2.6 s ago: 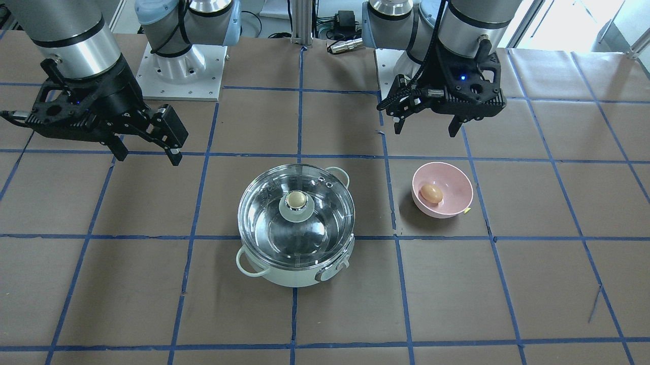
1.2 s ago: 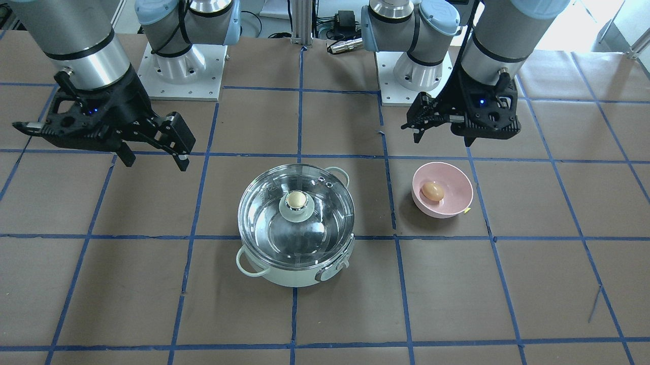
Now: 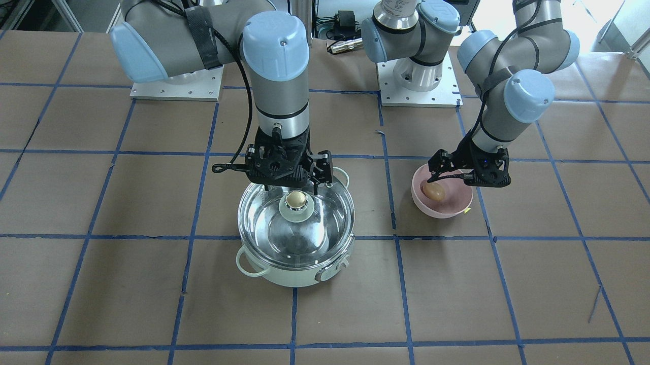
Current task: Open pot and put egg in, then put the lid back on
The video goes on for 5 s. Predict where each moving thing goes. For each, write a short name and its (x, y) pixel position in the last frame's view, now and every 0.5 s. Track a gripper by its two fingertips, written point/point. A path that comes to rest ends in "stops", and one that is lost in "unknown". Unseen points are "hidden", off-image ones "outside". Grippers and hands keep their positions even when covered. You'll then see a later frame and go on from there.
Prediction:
glass pot lid: (297, 215) (297, 215) (297, 215) (254, 207) (200, 198) (161, 191) (153, 190) (148, 190) stops
brown egg: (432, 192) (432, 192) (432, 192) (434, 193) (437, 194) (439, 195) (439, 195) (439, 195) (440, 195) hidden (416, 189)
robot's left gripper: (464, 185)/(431, 185) (458, 188)/(426, 189) (457, 188)/(425, 189) (455, 190)/(423, 191) (452, 194)/(422, 195) (443, 196)/(426, 196) (442, 196)/(428, 197) (442, 196)/(428, 197) (445, 198)/(430, 198) (451, 192)/(435, 192) (415, 193)/(396, 192)
robot's right gripper: (318, 201)/(275, 197) (318, 206)/(277, 202) (308, 208)/(285, 206) (292, 205)/(268, 203) (214, 190)/(187, 186) (166, 177)/(137, 173) (157, 177)/(128, 173) stops

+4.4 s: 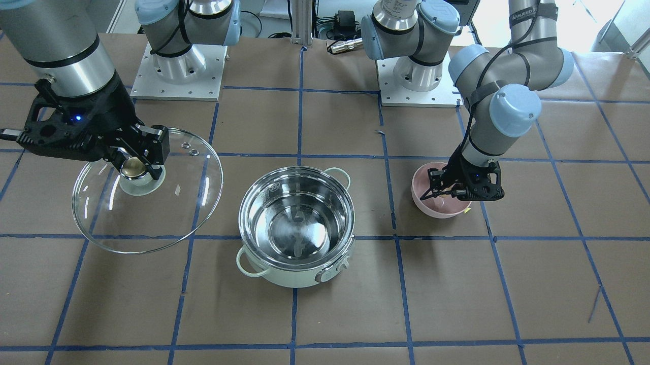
glass pot lid: (147, 191) (145, 191) (145, 191) (144, 191) (160, 190) (184, 189) (212, 190) (256, 195) (289, 200) (294, 204) (295, 207)
brown egg: hidden (420, 187) (373, 208) (321, 233) (311, 240) (321, 239) (328, 238) stops
robot's left gripper: (450, 194)/(434, 194) (429, 192)/(411, 191) (341, 206)/(320, 203) (315, 229)/(296, 227) (333, 214)/(296, 209) (402, 142)/(356, 136) (452, 109)/(404, 106) (458, 119)/(409, 117) stops
robot's right gripper: (154, 178)/(126, 174) (152, 177)/(124, 174) (152, 178)/(123, 175) (152, 178)/(124, 175) (152, 178)/(124, 175) (162, 177)/(134, 174) (229, 177)/(202, 174) (286, 184)/(261, 181) (305, 192)/(281, 189) (305, 196)/(282, 193) (305, 199)/(282, 197)

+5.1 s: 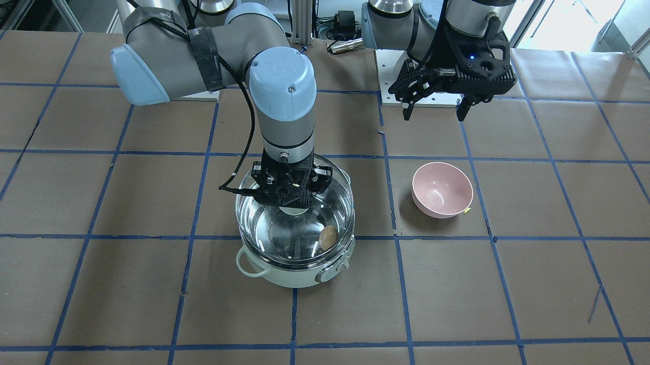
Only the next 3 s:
robot's right gripper: (305, 199)/(282, 197) (306, 200)/(283, 198) (307, 202)/(283, 201) (311, 205)/(281, 202) (304, 205)/(266, 203) (202, 186)/(149, 178) (153, 161)/(100, 151)

